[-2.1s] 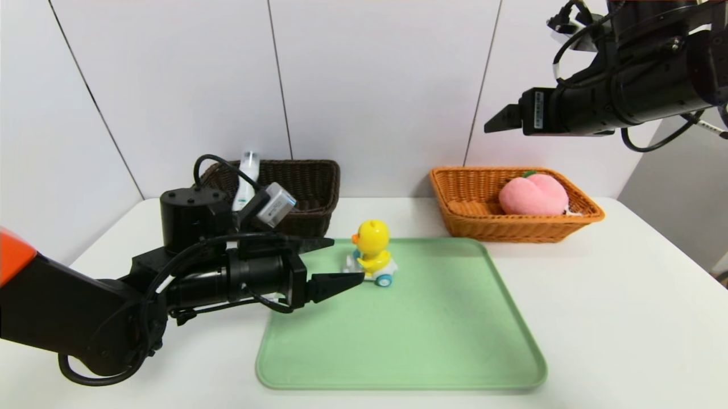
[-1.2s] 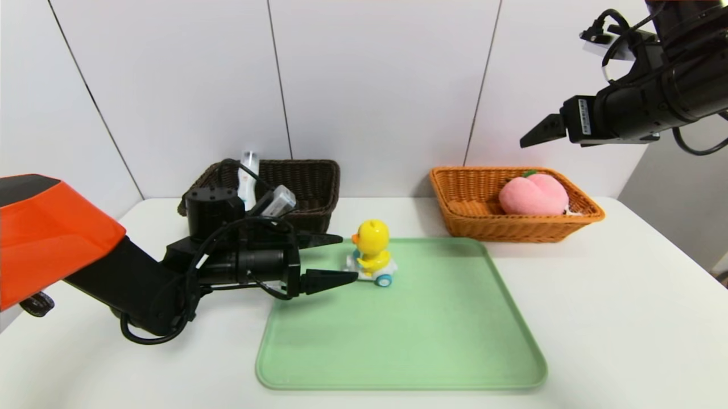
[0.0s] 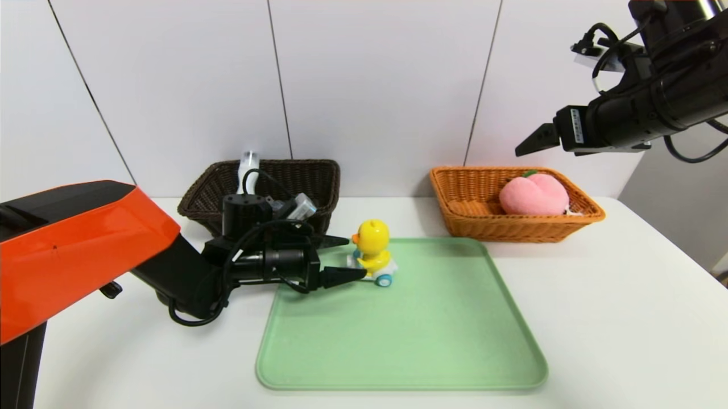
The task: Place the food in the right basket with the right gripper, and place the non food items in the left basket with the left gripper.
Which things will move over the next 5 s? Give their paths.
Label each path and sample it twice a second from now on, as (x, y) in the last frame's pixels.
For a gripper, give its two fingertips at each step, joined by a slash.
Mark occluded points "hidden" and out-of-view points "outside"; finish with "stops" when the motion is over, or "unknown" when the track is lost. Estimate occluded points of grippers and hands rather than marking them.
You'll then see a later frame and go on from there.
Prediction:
robot's left gripper: (349, 243)/(366, 271) (360, 245)/(377, 274) (367, 247)/(384, 277) (369, 251)/(386, 282) (371, 248)/(387, 279) (372, 247)/(389, 278) (375, 245)/(391, 276) (378, 246)/(393, 278) (381, 245)/(394, 277) (382, 244)/(395, 277) (385, 250)/(393, 270)

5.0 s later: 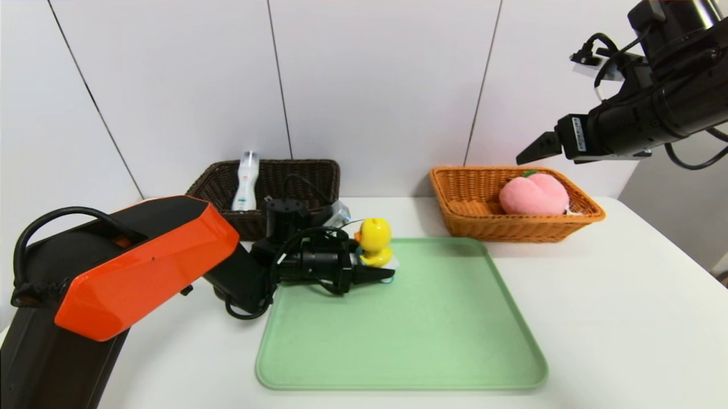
yellow duck toy on scooter: (374, 251) (376, 246) (377, 240) (389, 213) (391, 153) (342, 116) (288, 122) (282, 148) (286, 158) (290, 168) (296, 178)
robot's left gripper: (385, 250)/(393, 270) (386, 250)/(392, 266) (386, 243)/(393, 258) (401, 221)/(409, 236) (409, 167)/(424, 178) (342, 133)/(361, 138) (286, 137)/(304, 141) (282, 163)/(298, 166) (282, 176)/(298, 179) (288, 179)/(303, 183) (290, 186)/(307, 189)
robot's right gripper: (524, 162)/(577, 161) (523, 164)/(576, 163) (523, 165)/(576, 163) (524, 165)/(577, 164) (522, 166)/(575, 164) (525, 167)/(580, 163) (534, 170)/(590, 160) (536, 169)/(592, 159) (536, 174)/(593, 164) stops

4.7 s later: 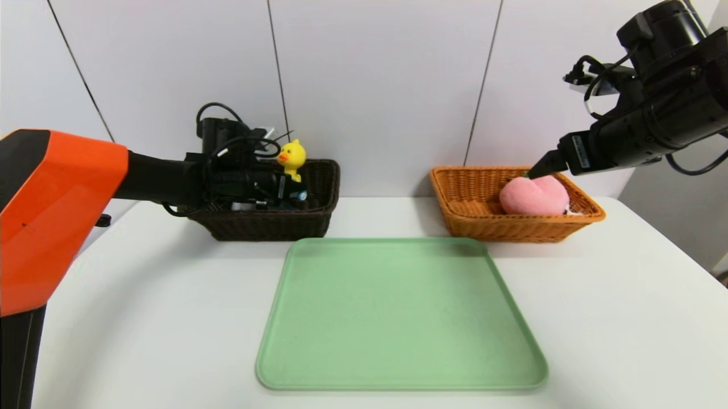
yellow duck toy on scooter: (291, 172) (298, 182) stops
robot's left gripper: (289, 182)/(304, 185) (288, 184)/(310, 189) (277, 158)/(307, 164) (178, 128)/(228, 133) outside/(51, 179) outside outside outside outside outside outside
robot's right gripper: (537, 177)/(593, 167) (538, 178)/(594, 168) (543, 171)/(601, 161) (573, 179)/(635, 165) (656, 233)/(727, 216) outside outside outside outside outside outside

